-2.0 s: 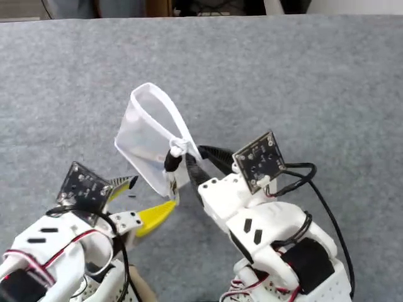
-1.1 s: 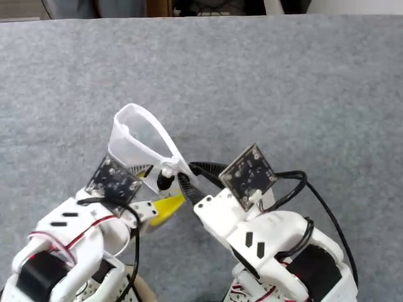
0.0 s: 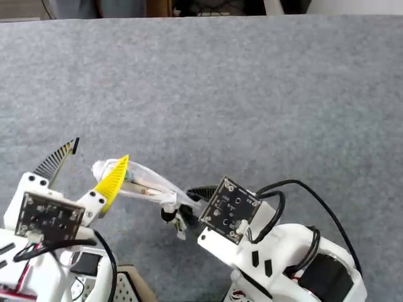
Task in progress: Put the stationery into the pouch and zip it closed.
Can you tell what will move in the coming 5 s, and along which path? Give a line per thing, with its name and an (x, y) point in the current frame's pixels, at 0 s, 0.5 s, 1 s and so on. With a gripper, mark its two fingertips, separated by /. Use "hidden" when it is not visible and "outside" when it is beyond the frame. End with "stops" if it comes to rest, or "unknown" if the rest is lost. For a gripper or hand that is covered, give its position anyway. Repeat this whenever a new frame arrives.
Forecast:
translucent zip pouch: (146, 186) (145, 197) (139, 193) (132, 189) (126, 186) (128, 171) (130, 166) stops
green and white glue stick: (131, 176) (128, 193) (123, 190) (118, 188) (113, 185) (115, 179) (116, 176) stops
blue and beige pen: (132, 186) (129, 201) (125, 199) (121, 196) (117, 194) hidden hidden hidden hidden hidden hidden
left gripper: (78, 138)/(128, 155) (71, 162)/(120, 178) (76, 164)/(111, 176) (81, 165)/(101, 174) (86, 167)/(92, 172) (87, 156)/(93, 160) (87, 153)/(95, 156) stops
right gripper: (180, 204)/(187, 192) (179, 204)/(186, 190) (179, 201)/(185, 190) (178, 198)/(184, 189) (178, 196)/(183, 189) (176, 194)/(193, 167) (154, 190)/(170, 167) (147, 202)/(160, 177) (141, 208)/(154, 183) (136, 211)/(148, 186) (134, 203)/(150, 182)

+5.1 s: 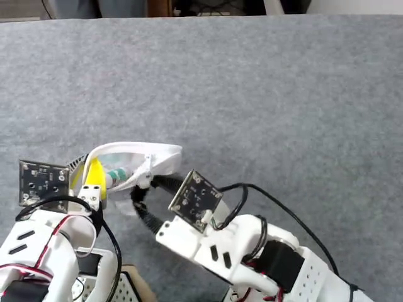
translucent zip pouch: (131, 166) (131, 165) (131, 165) (131, 165) (132, 166) (144, 208) (162, 237) (170, 238) (171, 238) (171, 238) (170, 234)
green and white glue stick: (117, 176) (117, 174) (117, 175) (117, 175) (119, 175) (136, 200) (154, 234) (160, 245) (161, 245) (162, 245) (162, 241)
left gripper: (88, 154)/(96, 157) (88, 154)/(96, 157) (88, 154)/(96, 157) (88, 154)/(96, 157) (89, 154)/(96, 157) (88, 159)/(125, 171) (86, 163)/(144, 179) (87, 162)/(143, 175) (88, 161)/(141, 170) (84, 160)/(137, 165) (78, 159)/(133, 163)
right gripper: (134, 201)/(150, 181) (140, 192)/(154, 171) (138, 192)/(151, 173) (136, 192)/(149, 175) (141, 193)/(153, 176) (156, 188)/(162, 177) (165, 183)/(168, 177) (178, 184)/(181, 178) (196, 187)/(199, 181) (199, 193)/(204, 189) (190, 181)/(196, 178)

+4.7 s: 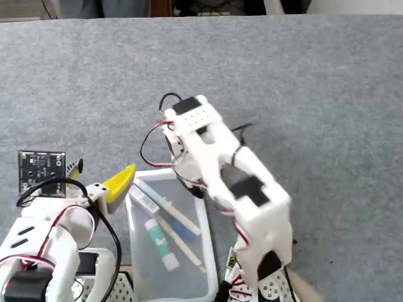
translucent zip pouch: (171, 238) (168, 232) (166, 226) (166, 226) (159, 222) (126, 200) stops
green and white glue stick: (162, 245) (162, 238) (162, 233) (161, 233) (154, 228) (125, 206) stops
blue and beige pen: (169, 207) (162, 201) (156, 196) (156, 197) (147, 194) (105, 179) stops
left gripper: (82, 159)/(135, 164) (76, 159)/(131, 163) (71, 159)/(128, 162) (71, 159)/(128, 162) (72, 161)/(128, 165) stops
right gripper: (196, 196)/(203, 194) (185, 171)/(192, 168) (181, 162)/(187, 159) (198, 209)/(204, 206) (188, 207)/(194, 204) (144, 164)/(150, 161) (201, 182)/(220, 173) (242, 223)/(277, 208) (250, 238)/(277, 228) (252, 235)/(263, 232) (251, 219)/(256, 217)

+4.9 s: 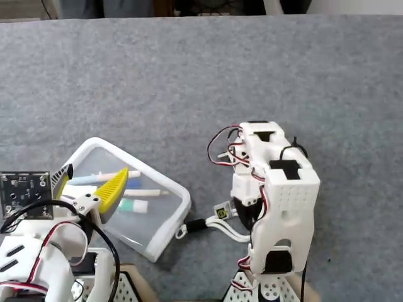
translucent zip pouch: (123, 198) (124, 196) (129, 183) (140, 158) (153, 154) (179, 154) (198, 157) (179, 162) (160, 166) (145, 172) (159, 180)
green and white glue stick: (123, 204) (124, 205) (132, 193) (146, 166) (154, 159) (176, 161) (196, 173) (178, 177) (160, 181) (149, 186) hidden
blue and beige pen: (103, 178) (103, 177) (105, 171) (110, 158) hidden hidden hidden hidden hidden hidden hidden
left gripper: (71, 164)/(128, 167) (71, 164)/(127, 167) (71, 164)/(127, 167) (69, 162)/(127, 166) (60, 154)/(123, 159) (53, 150)/(120, 155) (54, 153)/(121, 163) (67, 162)/(126, 181) (80, 170)/(132, 199) (89, 169)/(137, 204) (89, 148)/(136, 179)
right gripper: (251, 230)/(257, 228) (249, 174)/(255, 171) (249, 125)/(255, 120) (250, 89)/(258, 82) (246, 63)/(254, 50) (252, 39)/(263, 23) (256, 38)/(268, 22) (231, 67)/(242, 50) (206, 96)/(215, 78) (186, 123)/(194, 110) (213, 151)/(220, 135)

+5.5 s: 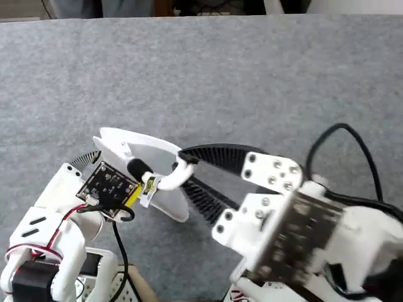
translucent zip pouch: (145, 172) (157, 155) (164, 148) (161, 151) (154, 158) (148, 167) (151, 167) (160, 167) (180, 167) (241, 174) (219, 151)
green and white glue stick: hidden (164, 173) (164, 172) (162, 171) hidden hidden hidden hidden hidden (249, 192) hidden
left gripper: (101, 151)/(143, 183) (89, 137)/(142, 157) (83, 135)/(136, 155) (78, 141)/(114, 154) (79, 146)/(105, 154) (84, 151)/(111, 160) (80, 143)/(107, 150) (74, 135)/(102, 139) (70, 132)/(100, 134) stops
right gripper: (174, 166)/(179, 153) (177, 165)/(182, 154) (177, 170)/(182, 158) (173, 182)/(178, 169) (168, 203)/(172, 189) (162, 228)/(165, 215) (180, 186)/(185, 173) (208, 126)/(215, 114) (245, 80)/(255, 70) (296, 27)/(310, 12) (242, 27)/(254, 11)

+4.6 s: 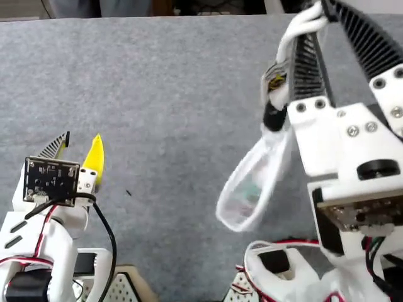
translucent zip pouch: (255, 176) (210, 145) (184, 181) (171, 196) (169, 199) (165, 195) (180, 196) (186, 196) (185, 196) (187, 198) (189, 199)
green and white glue stick: (249, 192) hidden (194, 179) (191, 183) (187, 190) (183, 191) hidden hidden hidden hidden hidden
left gripper: (69, 131)/(99, 133) (69, 131)/(99, 133) (69, 140)/(109, 149) (75, 156)/(115, 171) (86, 177)/(117, 199) (93, 176)/(119, 200) (119, 179)/(135, 207) (132, 182)/(143, 209) (134, 179)/(144, 205) (143, 178)/(148, 207) (152, 174)/(152, 205)
right gripper: (306, 16)/(321, 0) (225, 30)/(237, 14) (195, 84)/(200, 68) (181, 109)/(184, 94) (179, 116)/(182, 101) (174, 123)/(176, 108) (174, 125)/(176, 109) (172, 127)/(175, 111) (166, 132)/(168, 116) (161, 137)/(163, 121) (157, 140)/(159, 125)

